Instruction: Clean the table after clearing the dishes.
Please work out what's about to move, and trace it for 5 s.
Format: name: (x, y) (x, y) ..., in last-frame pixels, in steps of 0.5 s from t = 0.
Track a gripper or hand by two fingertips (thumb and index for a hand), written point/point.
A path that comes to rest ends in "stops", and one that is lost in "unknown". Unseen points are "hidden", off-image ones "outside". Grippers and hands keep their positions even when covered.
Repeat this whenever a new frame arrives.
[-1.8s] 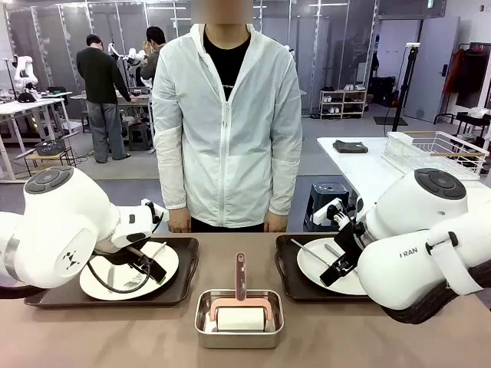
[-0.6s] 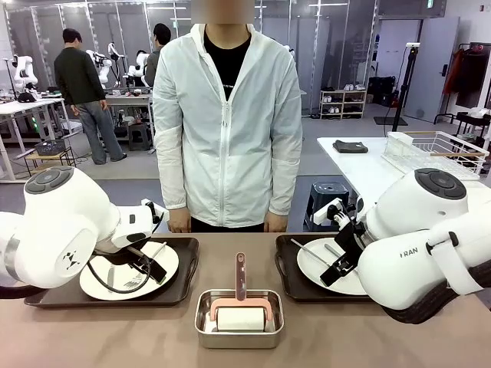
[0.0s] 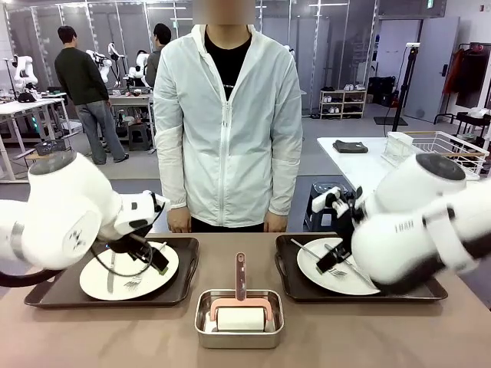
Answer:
dark brown tray: (357, 268) (357, 268) (357, 268) (357, 268) (357, 268) (357, 268) (355, 267) (347, 261) (326, 241) (330, 203) (346, 178)
white plate: (346, 266) (346, 266) (346, 266) (346, 266) (346, 266) (346, 266) (344, 265) (339, 260) (323, 238) (329, 202) (346, 176)
silver fork: (320, 259) (320, 259) (320, 259) (320, 259) (320, 259) (320, 259) (318, 258) (314, 255) (302, 239) (312, 206) (336, 182)
silver knife: (352, 267) (352, 267) (352, 267) (352, 267) (352, 267) (352, 267) (350, 265) (344, 259) (327, 237) (331, 201) (345, 176)
hand on the left: (189, 231)/(183, 237) (189, 231)/(184, 237) (189, 231)/(184, 237) (189, 231)/(184, 237) (191, 231)/(186, 237) (220, 221)/(220, 229) (255, 223)/(254, 234) (273, 236)/(268, 248) (259, 233)/(261, 245) (285, 210)/(286, 218) (323, 190)/(321, 195)
hand on the right: (265, 230)/(271, 237) (266, 230)/(271, 237) (267, 230)/(272, 237) (267, 230)/(272, 237) (269, 230)/(274, 237) (321, 225)/(329, 231) (365, 227)/(379, 230) (371, 230)/(386, 231) (331, 209)/(342, 209) (314, 182)/(322, 180) (316, 163)/(322, 161)
robot's left gripper: (165, 271)/(141, 257) (158, 225)/(142, 227) (100, 194)/(101, 216) (16, 191)/(23, 220) outside outside stops
robot's right gripper: (343, 253)/(319, 269) (338, 208)/(321, 205) (377, 218)/(376, 195) (454, 235)/(458, 206) outside outside stops

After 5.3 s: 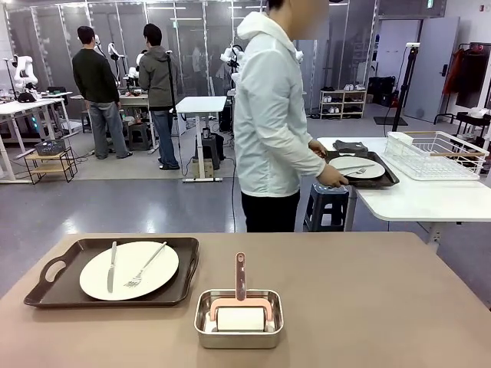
dark brown tray: (358, 169) (363, 168) (367, 166) (370, 166) (370, 166) (371, 166) (371, 166) (371, 166) (371, 166) (371, 166) hidden
white plate: (357, 167) (361, 166) (366, 165) (368, 164) (368, 164) (368, 164) hidden hidden hidden hidden hidden
silver fork: (353, 173) hidden hidden hidden hidden (364, 168) hidden hidden hidden (400, 113) (403, 126)
silver knife: (356, 166) hidden hidden hidden hidden (368, 163) hidden hidden hidden hidden hidden
hand on the left: (347, 180)/(342, 186) outside outside outside outside (376, 163)/(370, 170) outside outside outside (393, 116)/(394, 121) (404, 120)/(405, 127)
robot's right gripper: outside (426, 207)/(423, 188) (346, 215)/(337, 213) (313, 228)/(305, 234) (314, 227)/(306, 233) (310, 226)/(303, 233) (269, 239)/(265, 250) (256, 250)/(254, 258) (249, 256)/(248, 260) (245, 264)/(245, 266) (244, 266)/(244, 266)

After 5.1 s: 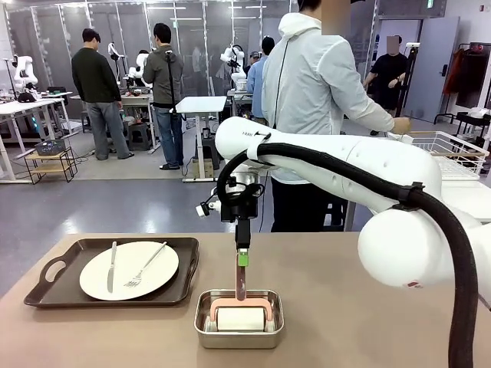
pink lint roller: (241, 304) (241, 304) (240, 304) (238, 297) (238, 257) (267, 218) (305, 235) (319, 249) (315, 245) (310, 243) (303, 253)
white plate: hidden hidden hidden hidden hidden (368, 164) (368, 164) (368, 164) (368, 164) (368, 163) (362, 149)
dark gray cloth: hidden hidden hidden (349, 123) hidden hidden hidden hidden hidden hidden (364, 133)
hand on the left: (407, 121)/(408, 129) outside outside (368, 128)/(369, 134) outside (371, 112)/(372, 117) outside outside outside (378, 163)/(374, 170) (369, 143)/(366, 153)
robot's right gripper: (242, 266)/(243, 266) (242, 270)/(242, 270) (240, 271)/(240, 271) (237, 267)/(237, 267) (241, 227)/(239, 227) (276, 183)/(271, 181) (327, 202)/(321, 199) (354, 252)/(348, 249) (347, 236)/(342, 233) (342, 229)/(339, 222) (331, 244)/(328, 238)

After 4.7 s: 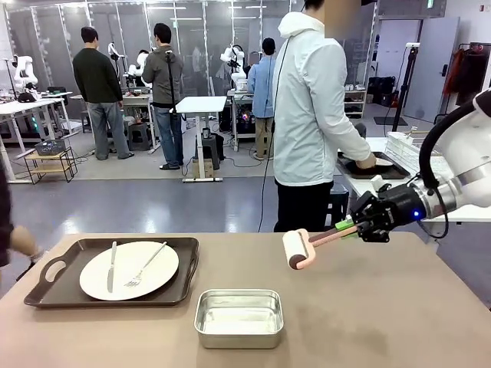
pink lint roller: (308, 245) (299, 259) (299, 267) (298, 274) (309, 274) (347, 274) (399, 276) (430, 278) (443, 252) stops
white plate: (367, 159) (359, 142) (365, 140) (379, 141) (371, 142) (426, 110) (446, 130) (446, 138) stops
dark gray cloth: (357, 132) (368, 134) (367, 129) (361, 136) (383, 129) (353, 141) (344, 140) hidden (338, 141) (340, 140) (342, 140)
hand on the left: (374, 159)/(370, 166) (366, 132)/(363, 143) (368, 136)/(366, 143) (377, 134)/(374, 143) (377, 125)/(370, 136) (416, 117)/(413, 126) (450, 113)/(450, 120) (455, 114)/(453, 122) (417, 143)/(414, 153) (377, 164)/(371, 172) (336, 184)/(328, 191)
robot's right gripper: (339, 235)/(336, 228) (328, 248)/(324, 242) (325, 254)/(320, 249) (323, 262)/(318, 257) (336, 263)/(330, 258) (372, 260)/(366, 256) (422, 256)/(414, 253) (448, 255)/(438, 253) (461, 229)/(451, 229) (461, 223)/(451, 223) (462, 224)/(451, 223)

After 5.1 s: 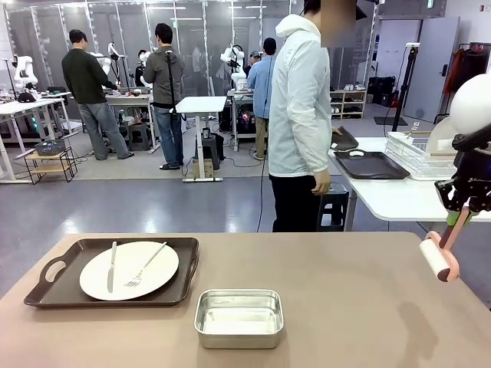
pink lint roller: (443, 248) (443, 248) (440, 242) (354, 186) (264, 223) (246, 241) (241, 248) (237, 263) (234, 280) (235, 290) (236, 294)
hand on the left: (328, 188)/(319, 195) (320, 186)/(310, 192) (319, 182)/(309, 189) (328, 184)/(318, 189) (326, 183)/(316, 189) (318, 194)/(309, 199) (316, 214)/(312, 219) (313, 212)/(312, 218) (310, 205)/(311, 211) (236, 208)/(243, 215) (168, 216)/(177, 223)
hand on the right: (335, 134)/(342, 134) (343, 143)/(352, 143) (344, 143)/(354, 143) (338, 143)/(346, 142) (336, 144)/(345, 142) outside outside outside outside outside (258, 221)/(260, 227)
robot's right gripper: (462, 224)/(451, 223) (462, 224)/(451, 223) (456, 217)/(446, 217) (358, 160)/(350, 163) (256, 193)/(252, 198) (248, 215)/(245, 221) (247, 215)/(244, 221) (235, 233)/(234, 239) (232, 253)/(232, 259) (235, 256)/(235, 261) (235, 264)/(235, 269)

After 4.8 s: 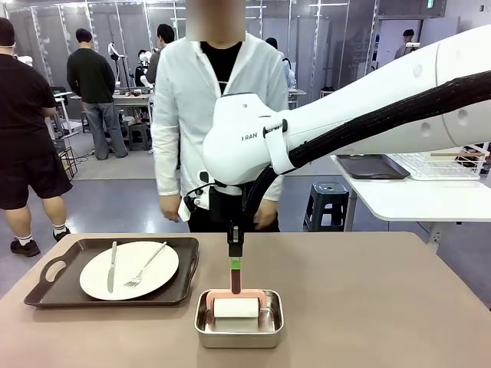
hand on the left: (163, 215)/(176, 222) (176, 218)/(177, 225) (178, 222)/(174, 228) (178, 223)/(175, 229) (188, 222)/(185, 228) (194, 223)/(190, 229) (199, 224)/(194, 229) (207, 223)/(203, 228) (218, 225)/(213, 230) (219, 224)/(214, 228) (205, 226)/(199, 231)
hand on the right: (256, 222)/(258, 228) (261, 220)/(263, 226) (262, 216)/(263, 222) (260, 214)/(261, 220) (266, 218)/(267, 224) (272, 223)/(274, 229) (279, 227)/(282, 233) (288, 228)/(292, 234) (297, 227)/(300, 233) (300, 228)/(303, 234) (287, 229)/(291, 235)
robot's right gripper: (235, 263)/(235, 268) (235, 264)/(235, 269) (235, 260)/(235, 270) (240, 241)/(240, 260) (241, 229)/(241, 250) (241, 228)/(241, 249) (241, 228)/(241, 250) (245, 206)/(236, 215) (306, 204)/(301, 186) (409, 231)/(413, 202) (482, 256)/outside

